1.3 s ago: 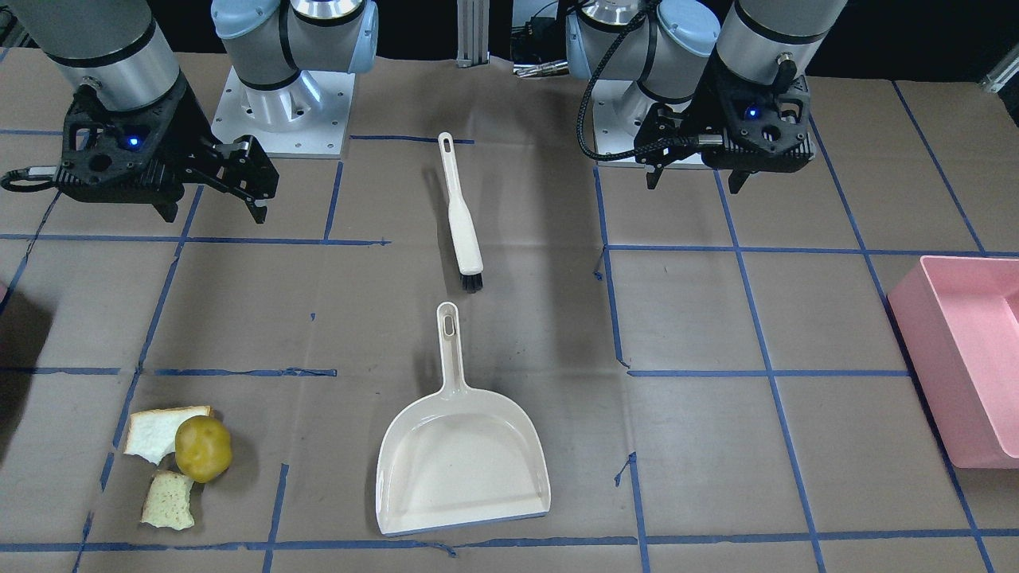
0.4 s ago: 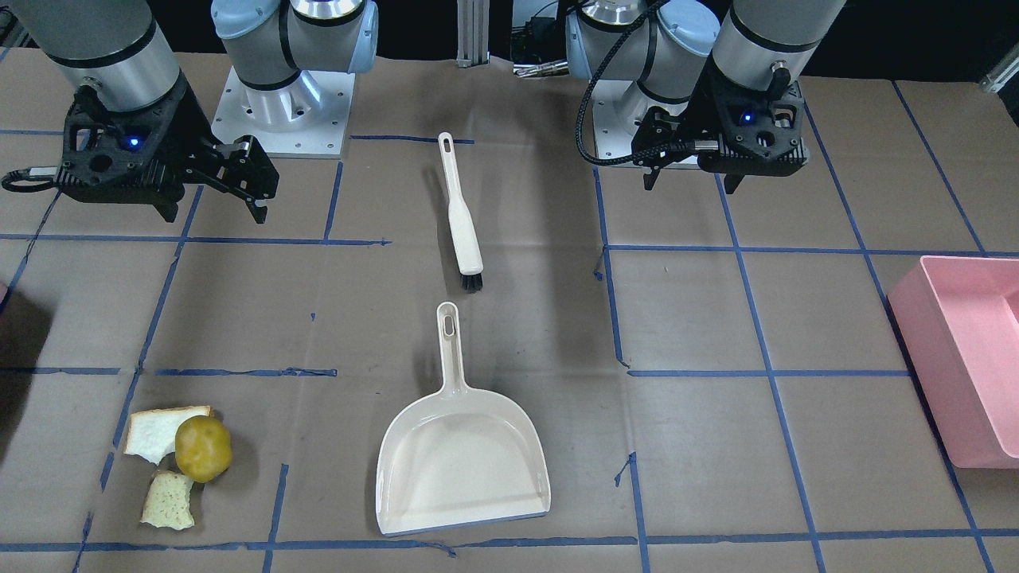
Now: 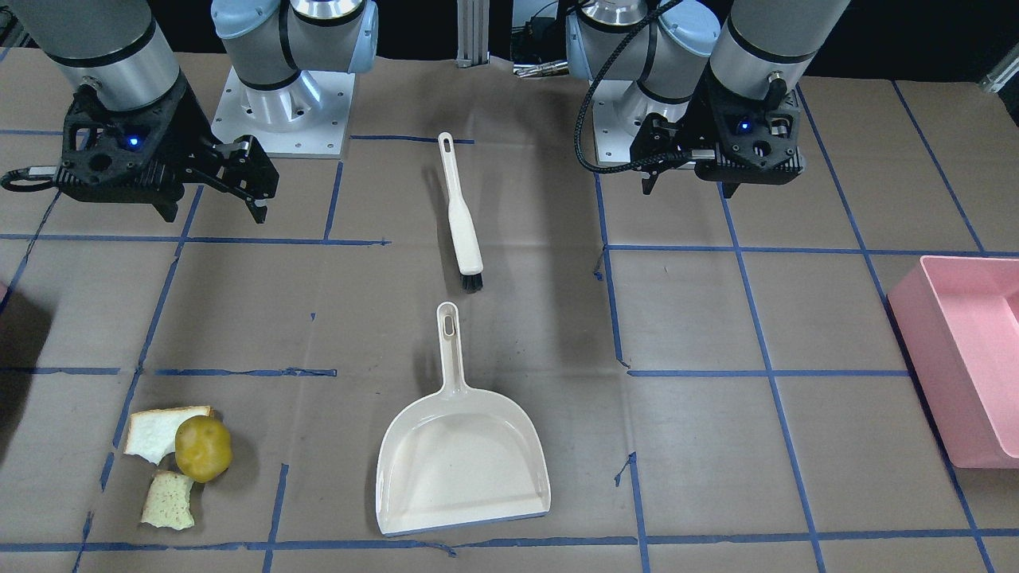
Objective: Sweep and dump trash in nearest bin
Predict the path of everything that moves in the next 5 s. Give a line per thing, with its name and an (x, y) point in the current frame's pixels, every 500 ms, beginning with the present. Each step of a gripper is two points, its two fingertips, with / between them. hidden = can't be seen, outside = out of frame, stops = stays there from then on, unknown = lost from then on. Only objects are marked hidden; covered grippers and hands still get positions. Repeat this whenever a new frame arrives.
robot's left gripper: (720, 194)/(647, 191) (719, 197)/(647, 194) (695, 193)/(623, 192) (633, 187)/(562, 190) (572, 180)/(505, 189) (540, 170)/(479, 181) (504, 164)/(445, 169) (496, 162)/(441, 167) (490, 154)/(440, 164) (476, 159)/(428, 168) (475, 165)/(429, 174)

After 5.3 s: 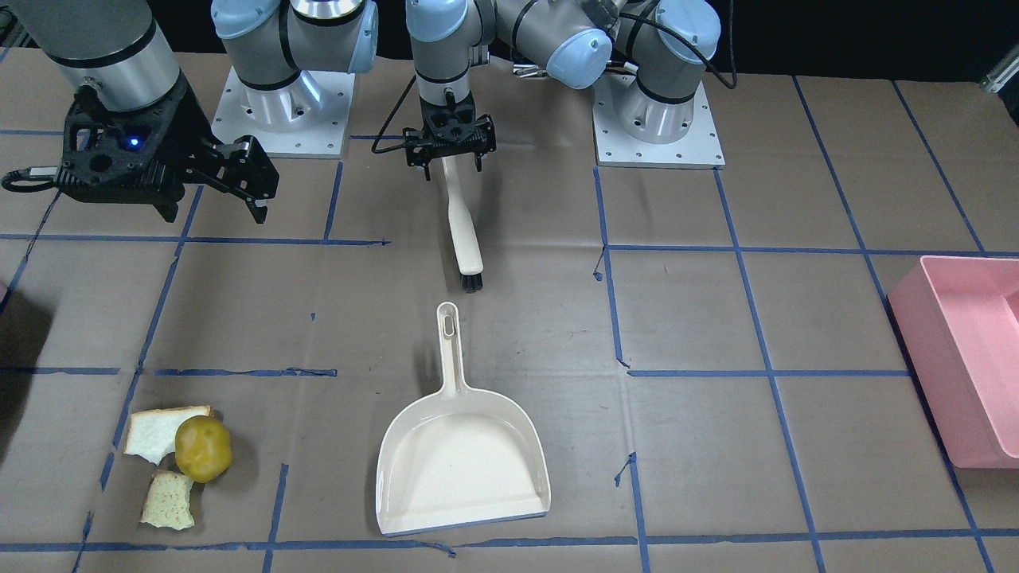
white brush with black bristles: (460, 215) (460, 215) (460, 215) (457, 212) (453, 209) (453, 210) (470, 217) (530, 235) (589, 253) (631, 273) (646, 280)
robot's left gripper: (476, 169)/(430, 177) (474, 171)/(433, 179) (467, 167)/(429, 175) (452, 162)/(430, 166) (447, 158)/(433, 159) (457, 158)/(442, 157) (488, 158)/(473, 158) (529, 164)/(512, 165) (593, 179)/(574, 179) (640, 194)/(620, 194) (653, 189)/(632, 189)
robot's right gripper: (260, 218)/(178, 216) (260, 217)/(178, 216) (260, 217)/(178, 216) (260, 217)/(178, 216) (260, 217)/(178, 216) (260, 217)/(178, 216) (260, 218)/(178, 217) (262, 219)/(180, 218) (269, 227)/(188, 226) (301, 251)/(223, 251) (388, 291)/(312, 291)

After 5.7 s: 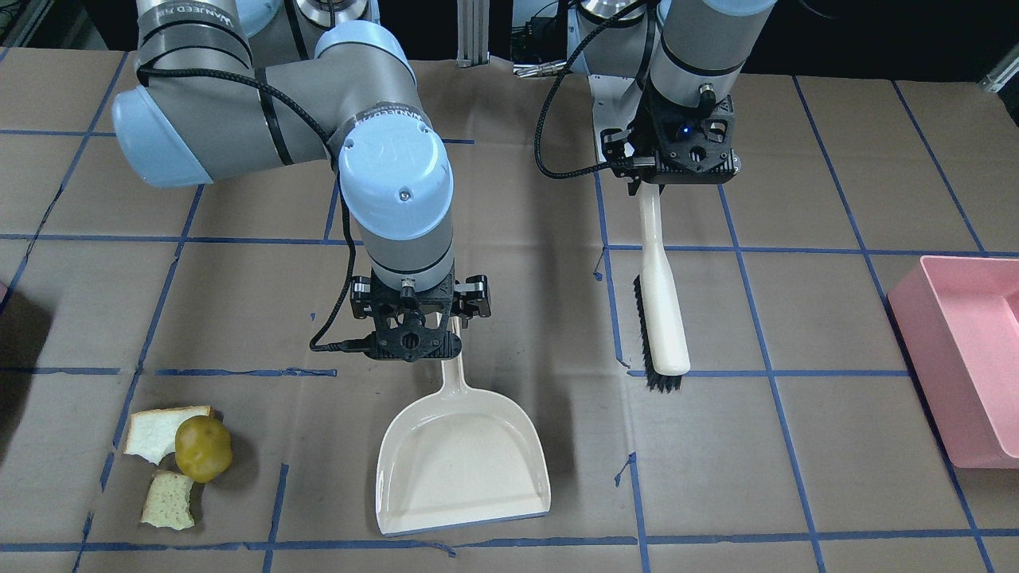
white brush with black bristles: (659, 285) (659, 282) (660, 278) (660, 273) (661, 269) (661, 269) (661, 269) (661, 269) (661, 269) (642, 270) (623, 271)
white dustpan: (462, 442) (462, 442) (462, 442) (462, 442) (462, 442) (462, 442) (460, 443) (454, 443) (448, 444) (362, 422) (274, 399)
robot's left gripper: (652, 191)/(632, 191) (652, 187)/(632, 187) (654, 182)/(634, 182) (655, 179)/(634, 179) (653, 179)/(633, 179) (653, 179)/(632, 179) (652, 179)/(632, 179) (651, 178)/(631, 178) (651, 178)/(630, 178) (647, 181)/(627, 181) (634, 183)/(613, 182)
robot's right gripper: (463, 320)/(393, 321) (472, 328)/(406, 329) (488, 344)/(426, 347) (487, 345)/(428, 348) (488, 356)/(428, 359) (487, 362)/(427, 365) (481, 363)/(430, 366) (465, 364)/(443, 365) (458, 366)/(436, 367) (411, 344)/(387, 344) (336, 312)/(311, 313)

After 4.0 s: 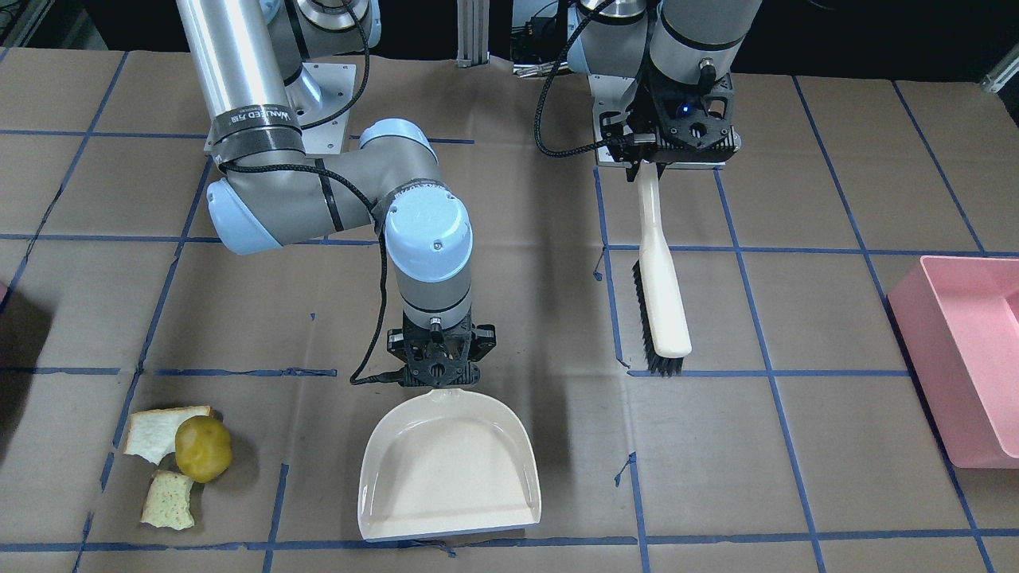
white brush with black bristles: (661, 269) (642, 270) (623, 271) (599, 276) (540, 302) (482, 328) (425, 353) (370, 375) (336, 392) (308, 416) (274, 445)
white dustpan: (447, 444) (360, 421) (272, 399) (188, 378) (132, 369) (76, 360) (31, 355) (16, 362) (14, 374) (22, 387) (31, 400)
robot's left gripper: (651, 178)/(630, 178) (647, 182)/(627, 181) (633, 183)/(613, 182) (609, 183)/(589, 181) (599, 192)/(579, 189) (542, 220)/(521, 215) (480, 254)/(459, 248) (430, 282)/(409, 274) (404, 308)/(385, 299) (376, 344)/(359, 335) (336, 372)/(319, 364)
robot's right gripper: (457, 366)/(436, 367) (409, 343)/(385, 343) (334, 312)/(308, 312) (221, 289)/(194, 288) (96, 279)/(69, 278) (27, 264)/outside outside outside outside outside outside

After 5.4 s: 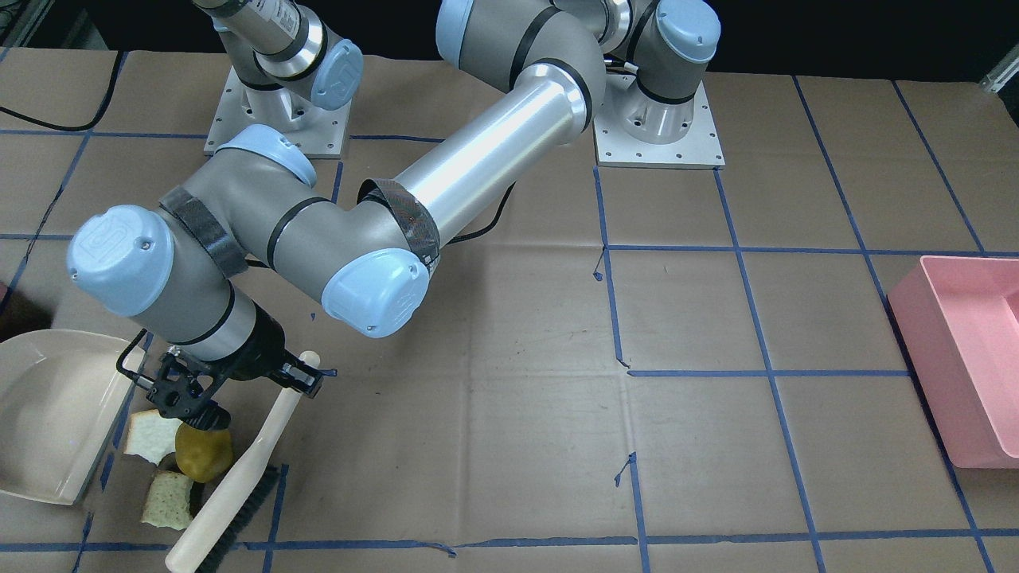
white brush with black bristles: (244, 471) (241, 459) (239, 448) (233, 436) (202, 424) (169, 410) (159, 396) (167, 380) (174, 365) (193, 352) (196, 352)
white dustpan: (38, 411) (42, 416) (46, 422) (49, 427) (49, 427) (49, 427) (50, 427) (52, 427) stops
yellow potato: (202, 447) (202, 447) (202, 447) (198, 445) (171, 427) (140, 408) (114, 396) (93, 391) (72, 385) stops
large white bread piece: (164, 431) (169, 430) (174, 428) (175, 424) (153, 403) (139, 391) (136, 389) (140, 391) stops
small bread piece: (169, 500) (169, 500) (169, 500) (166, 498) (145, 482) hidden hidden hidden (107, 462) stops
robot's left gripper: (316, 390)/(300, 382) (320, 383)/(305, 376) (310, 372)/(296, 365) (299, 362)/(284, 356) (269, 348)/(254, 341) (229, 333)/(213, 325) (196, 304)/(178, 296) (165, 285)/(146, 277) (208, 284)/(189, 279) (212, 265)/(192, 265) (219, 271)/(200, 273)

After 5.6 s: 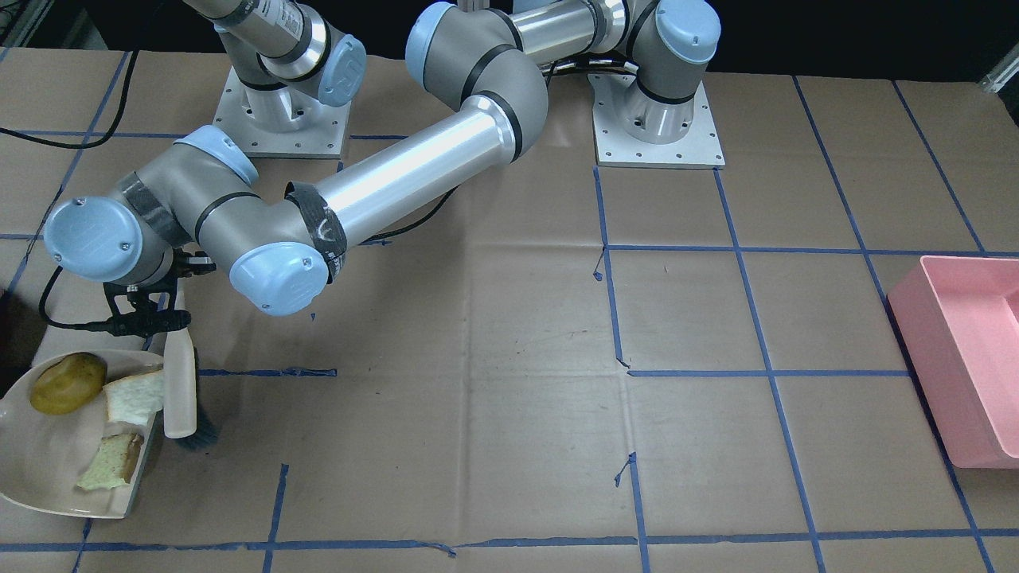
white brush with black bristles: (180, 363) (136, 357) (118, 352) (164, 357) (212, 374) (260, 391) (377, 373) (507, 348) (637, 324) (592, 304) (543, 284)
white dustpan: (59, 430) (64, 424) (68, 420) (68, 422) (68, 427) (67, 432) (54, 420) (38, 405) (23, 390) hidden hidden
yellow potato: (68, 384) (60, 426) (51, 456) (43, 458) (39, 465) (36, 472) hidden hidden hidden hidden hidden
large white bread piece: (140, 395) (110, 397) (89, 398) (92, 400) (92, 404) (92, 408) (74, 393) (52, 374) (31, 355) hidden hidden
small bread piece: (110, 463) (107, 462) (106, 462) (106, 464) (103, 470) (101, 475) (80, 464) (55, 449) (31, 435) hidden hidden
robot's left gripper: (186, 270)/(166, 271) (144, 255)/(123, 255) (126, 250)/(104, 248) (188, 254)/(167, 252) (236, 277)/(214, 276) (311, 281)/(287, 280) (424, 267)/(400, 267) (553, 247)/(529, 247) (630, 207)/(608, 208) (618, 207)/(599, 207) (551, 193)/(534, 192)

